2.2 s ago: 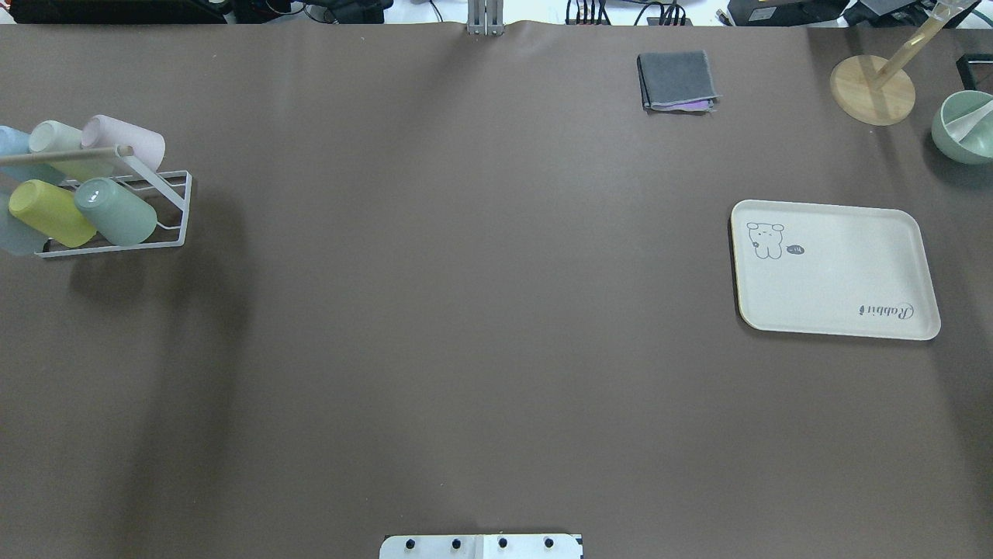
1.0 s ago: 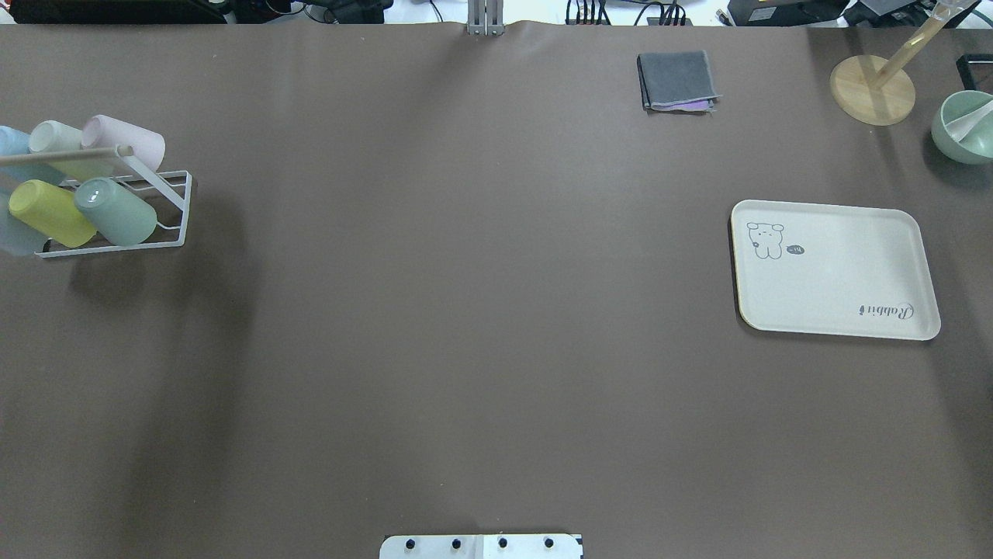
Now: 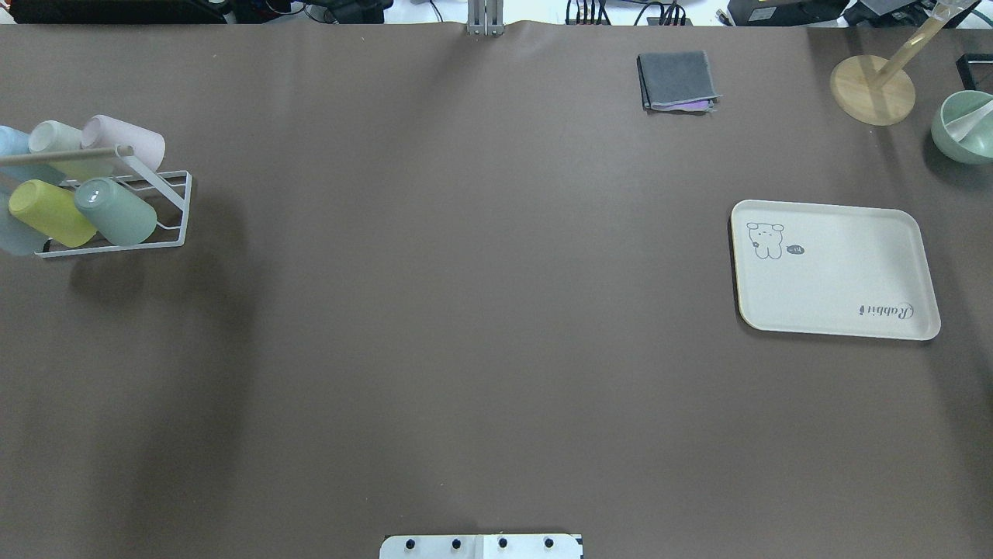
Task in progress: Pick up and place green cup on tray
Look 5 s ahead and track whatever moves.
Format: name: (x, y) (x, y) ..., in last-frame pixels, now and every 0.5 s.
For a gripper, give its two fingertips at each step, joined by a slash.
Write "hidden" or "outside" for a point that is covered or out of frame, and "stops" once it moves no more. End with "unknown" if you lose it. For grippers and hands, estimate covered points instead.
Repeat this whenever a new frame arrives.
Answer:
white rabbit tray: (835, 269) (835, 269) (835, 269) (835, 269) (835, 269) (835, 269) (835, 269) (822, 265) (777, 254) (733, 242) (666, 235)
robot's left gripper: outside outside outside outside outside/(0, 252) outside/(21, 255) (1, 183)/(41, 250) (47, 133)/(49, 208) (79, 124)/(50, 190) (128, 160)/(81, 212) (138, 179)/(88, 225)
robot's right gripper: outside outside outside (989, 241)/outside (933, 247)/(990, 246) (921, 259)/(970, 262) (914, 263)/(957, 267) (908, 263)/(940, 266) (918, 266)/(921, 267) (877, 246)/(880, 246) (757, 225)/(759, 226)

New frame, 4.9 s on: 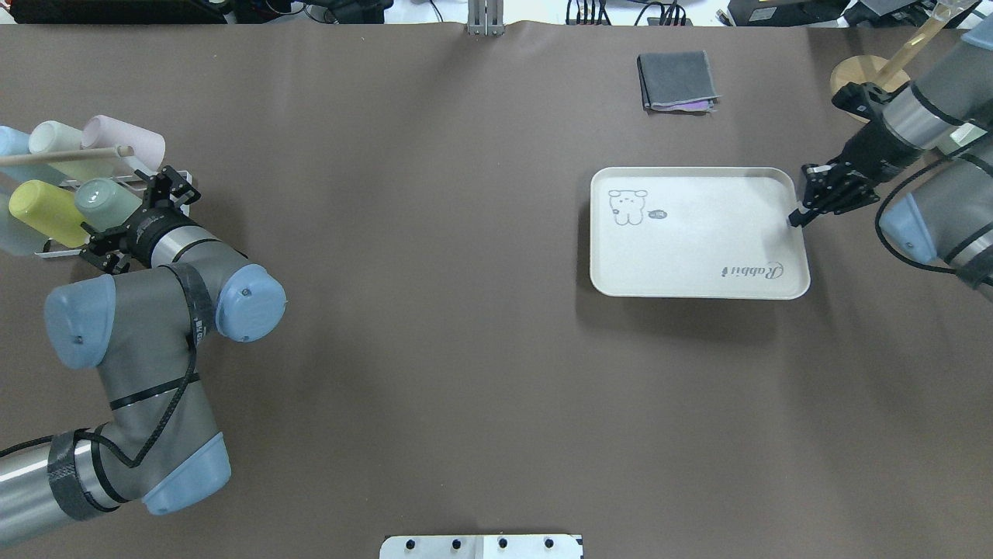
green cup: (116, 211) (116, 211) (116, 211) (116, 211) (116, 210) (115, 208) (114, 204) (107, 199) (84, 190) (64, 176) (101, 141)
white rabbit tray: (698, 233) (573, 259) (502, 292) (473, 304) stops
robot's left gripper: (138, 177)/(89, 224) (143, 186)/(95, 230) (147, 193)/(100, 235) (148, 197)/(102, 238) (149, 196)/(104, 237) (147, 198)/(107, 234) (143, 199)/(111, 228) (140, 192)/(108, 221) (117, 183)/(83, 213) (97, 171)/(59, 204) (148, 135)/(112, 171)
robot's right gripper: (788, 224)/(790, 225) (662, 242)/(665, 243) (587, 272)/(590, 272) (560, 280)/(563, 280) (556, 279)/(559, 280) (562, 282)/(564, 282) (574, 263)/(603, 266) (683, 216)/(734, 222) (857, 226)/(911, 226) (989, 257)/outside outside

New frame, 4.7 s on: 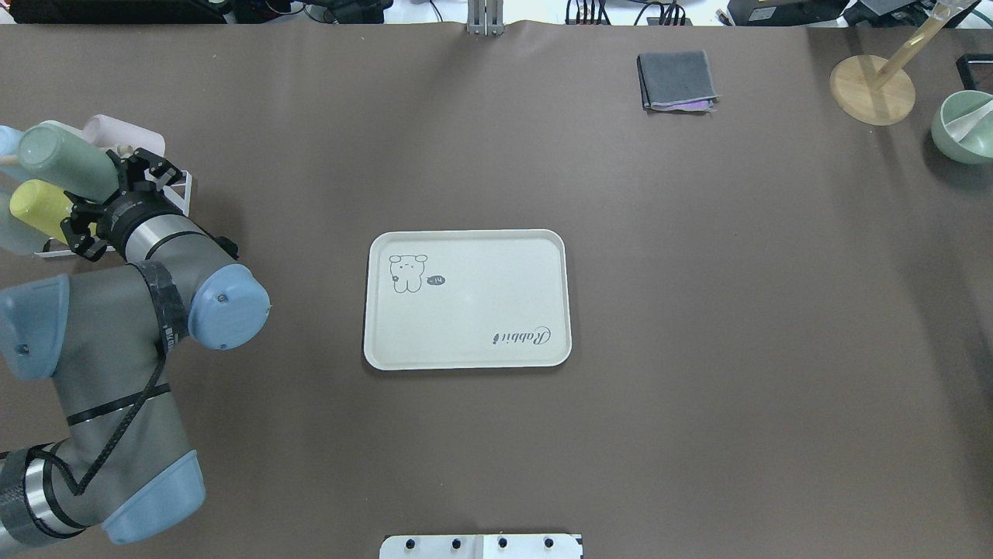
green cup: (68, 163) (132, 122) (194, 97) (276, 113) (364, 153) (442, 208) (474, 236) (490, 252) (482, 257) (475, 261) (473, 265)
robot's left gripper: (113, 156)/(75, 190) (184, 112)/(152, 153) (244, 83)/(225, 128) (317, 83)/(310, 131) (396, 126)/(402, 171) (450, 184)/(463, 228) (483, 220)/(499, 260) (493, 230)/(511, 267) (482, 235)/(499, 268) (476, 239)/(494, 271) (475, 246)/(492, 277)

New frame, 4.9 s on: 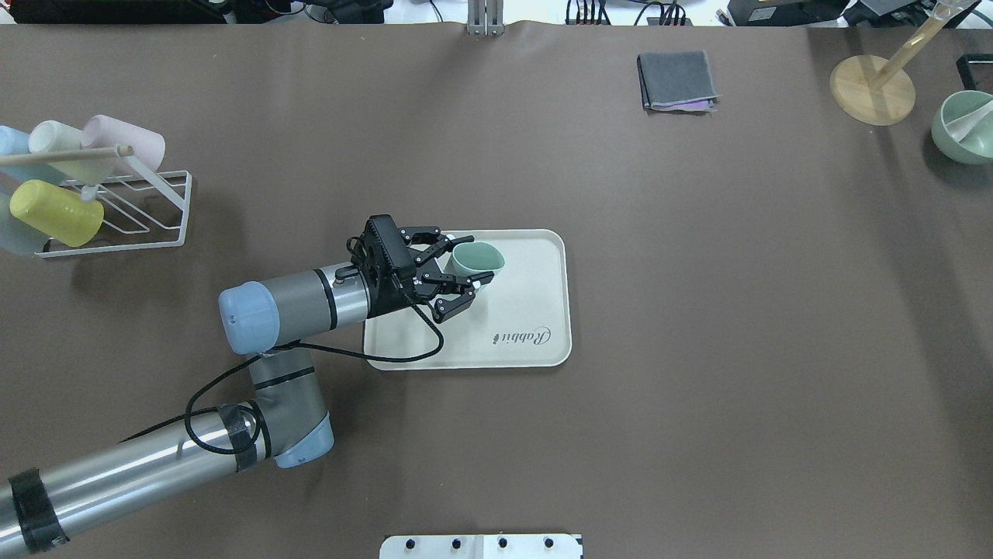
green cup: (473, 264) (473, 268) (473, 271) (469, 276) (459, 281) (450, 286) stops
robot's left gripper: (475, 245)/(492, 276) (483, 246)/(500, 278) (474, 249)/(490, 282) (471, 250)/(489, 285) (455, 247)/(479, 296) (461, 243)/(486, 293) (472, 209)/(503, 258) (437, 167)/(471, 214) (365, 126)/(402, 174) (311, 110)/(352, 157) (246, 103)/(293, 143)

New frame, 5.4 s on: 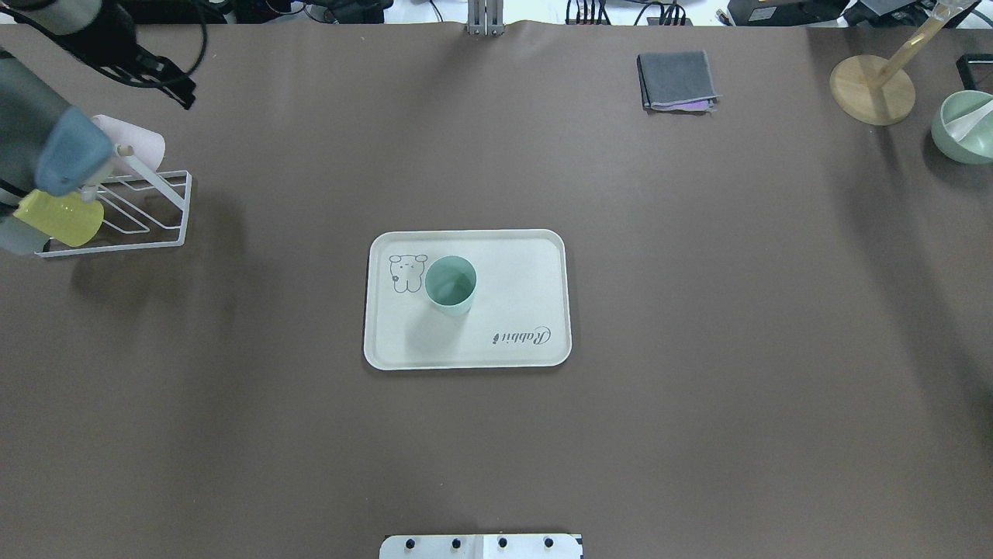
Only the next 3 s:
robot's left gripper: (135, 79)/(190, 106) outside/(27, 96) outside outside outside outside outside

